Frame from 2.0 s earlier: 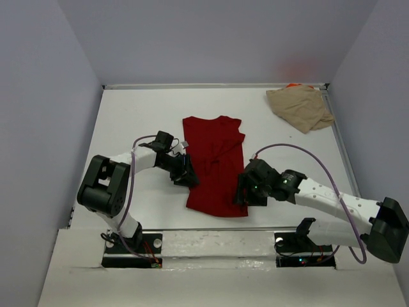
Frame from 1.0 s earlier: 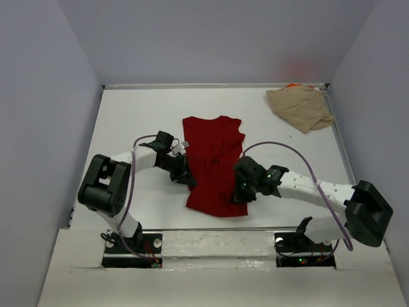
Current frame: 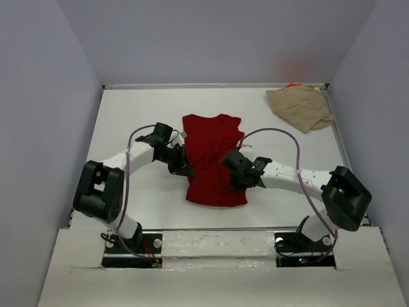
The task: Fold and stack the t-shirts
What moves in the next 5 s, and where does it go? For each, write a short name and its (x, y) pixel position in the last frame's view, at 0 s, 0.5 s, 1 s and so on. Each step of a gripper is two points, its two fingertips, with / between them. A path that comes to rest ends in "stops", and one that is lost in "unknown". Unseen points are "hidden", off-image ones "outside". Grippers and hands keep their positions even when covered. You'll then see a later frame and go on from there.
robot's left gripper: (195, 175)/(195, 175) (195, 175)/(195, 175) (199, 176)/(199, 176) (200, 166)/(200, 166) (195, 164)/(195, 164) (195, 164)/(195, 164) (196, 165)/(196, 165) (198, 165)/(198, 165) (183, 154)/(198, 149) (183, 139)/(194, 137) (195, 155)/(195, 155)
robot's right gripper: (235, 183)/(235, 183) (237, 184)/(237, 184) (224, 174)/(224, 174) (233, 168)/(233, 168) (243, 161)/(243, 161) (237, 162)/(237, 162) (236, 161)/(236, 161) (230, 159)/(240, 158) (231, 156)/(246, 154) (246, 141)/(249, 141) (235, 183)/(235, 183)

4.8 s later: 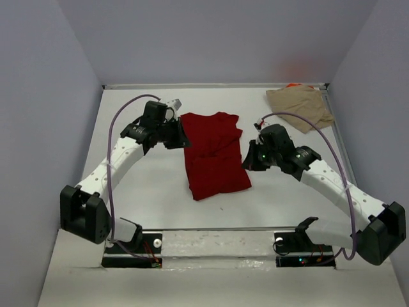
robot's left gripper: (191, 145)/(191, 145) (201, 159)/(201, 159) (208, 166)/(208, 166) (209, 166)/(209, 166) (209, 167)/(209, 167) (201, 168)/(205, 167) (190, 179)/(202, 176) (186, 188)/(198, 184) (188, 197)/(200, 192) (195, 194)/(199, 192) (197, 193)/(197, 193)
robot's right gripper: (241, 166)/(241, 166) (226, 184)/(226, 184) (219, 178)/(219, 178) (228, 187)/(228, 187) (224, 180)/(224, 180) (229, 165)/(241, 165) (238, 178)/(256, 178) (237, 177)/(254, 177) (236, 172)/(254, 173) (238, 171)/(255, 172) (238, 179)/(255, 180)

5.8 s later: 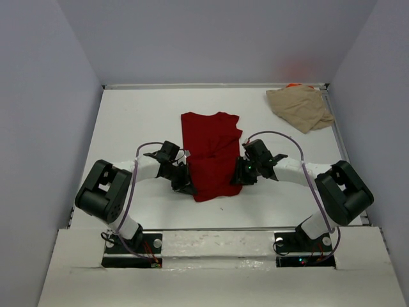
red t-shirt: (213, 155) (213, 156) (214, 164) (213, 164) (213, 161) (216, 151) (214, 149) (201, 145) (196, 144) stops
robot's left gripper: (197, 193)/(197, 193) (196, 191)/(196, 191) (193, 191)/(193, 191) (191, 197)/(191, 197) (199, 164)/(199, 164) (195, 135)/(195, 135) (193, 138)/(193, 138) (177, 136)/(177, 136) (175, 148)/(187, 143) (168, 152)/(181, 145) (167, 123)/(173, 119)
robot's right gripper: (231, 183)/(236, 183) (234, 187)/(235, 187) (234, 193)/(235, 193) (231, 203)/(233, 203) (235, 174)/(236, 174) (237, 143)/(238, 143) (230, 142)/(246, 141) (236, 134)/(253, 133) (236, 134)/(253, 132) (237, 133)/(255, 132) (242, 133)/(249, 132)

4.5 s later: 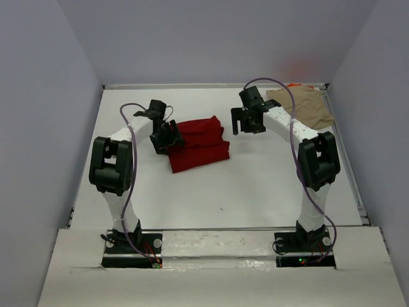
red t-shirt: (196, 144) (196, 144) (196, 144) (195, 144) (192, 146) (192, 146) (192, 146) (192, 146) (192, 146) (190, 148) (177, 156)
robot's left gripper: (169, 153)/(183, 146) (165, 125)/(173, 121) (186, 138)/(186, 138) (181, 152)/(181, 152) (178, 150)/(178, 150) (186, 128)/(186, 128) (187, 133)/(187, 133) (215, 130)/(215, 130) (221, 133)/(221, 133) (218, 141)/(218, 141) (208, 149)/(208, 149)
robot's right gripper: (237, 133)/(255, 132) (241, 133)/(250, 132) (245, 132)/(245, 132) (246, 132)/(246, 132) (245, 132)/(245, 132) (244, 132)/(244, 132) (234, 134)/(234, 134) (234, 136)/(234, 136) (238, 131)/(238, 131) (240, 128)/(240, 128) (240, 128)/(240, 128)

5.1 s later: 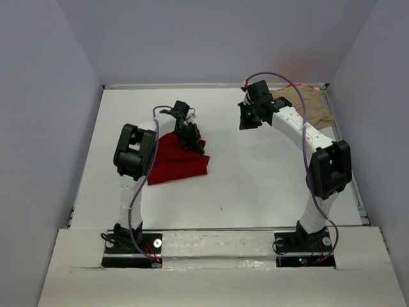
red t-shirt: (174, 158) (158, 166) (158, 166) (158, 166) (154, 168) (130, 178) (122, 181) (114, 184) (111, 185) stops
robot's left gripper: (204, 152)/(204, 152) (186, 160)/(186, 160) (182, 153)/(182, 153) (192, 157)/(192, 157) (195, 168)/(195, 168) (165, 171)/(165, 171) (146, 182)/(146, 182) (140, 183)/(140, 183) (140, 159)/(141, 158) (174, 147)/(178, 146) (173, 132)/(194, 128)
robot's right gripper: (240, 128)/(240, 128) (241, 129)/(241, 129) (240, 128)/(240, 128) (240, 128)/(240, 128) (241, 127)/(241, 127) (242, 125)/(242, 125) (242, 125)/(242, 125) (242, 125)/(242, 125) (240, 125)/(242, 125) (245, 132)/(246, 132) (238, 132)/(257, 130)

